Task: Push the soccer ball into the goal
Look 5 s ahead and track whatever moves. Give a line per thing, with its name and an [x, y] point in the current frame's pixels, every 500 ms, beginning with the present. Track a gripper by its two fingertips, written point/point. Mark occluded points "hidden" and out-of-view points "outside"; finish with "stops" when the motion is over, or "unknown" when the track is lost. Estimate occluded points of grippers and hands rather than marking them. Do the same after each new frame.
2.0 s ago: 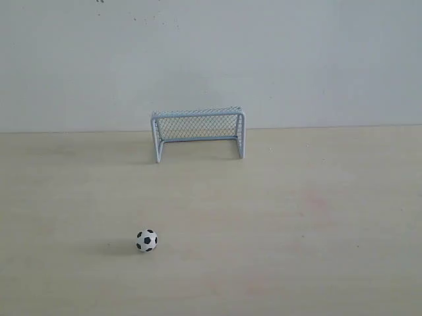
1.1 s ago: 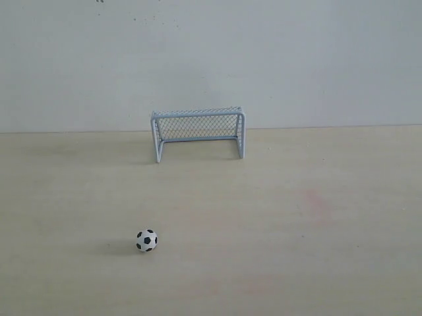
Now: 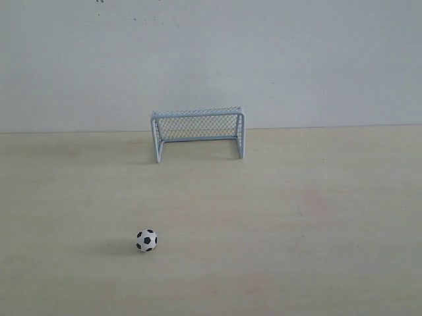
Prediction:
black and white soccer ball: [147, 240] [147, 240] [147, 240] [147, 240] [147, 240] [147, 240] [147, 240] [147, 240] [147, 240] [158, 226] [203, 173]
robot's left gripper: outside outside [38, 94]/[41, 97] [59, 227]/[58, 230] [74, 261]/[71, 264] [107, 265]/[105, 268] [122, 262]/[120, 264] [131, 253]/[130, 255] [126, 262]/[124, 264] [130, 261]/[128, 263] [178, 51]/[178, 54]

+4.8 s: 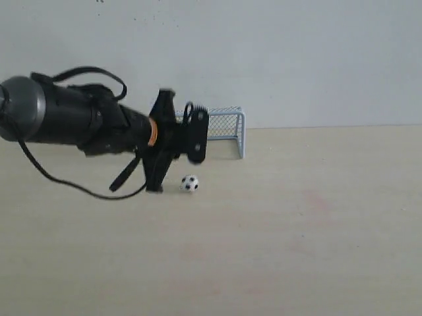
black and white soccer ball: [190, 184] [222, 158] [232, 156] [232, 167] [231, 183] [224, 203] [218, 223] [208, 247] [183, 290] hidden hidden
robot's left gripper: [187, 137]/[187, 140] outside outside outside outside outside outside outside outside outside outside

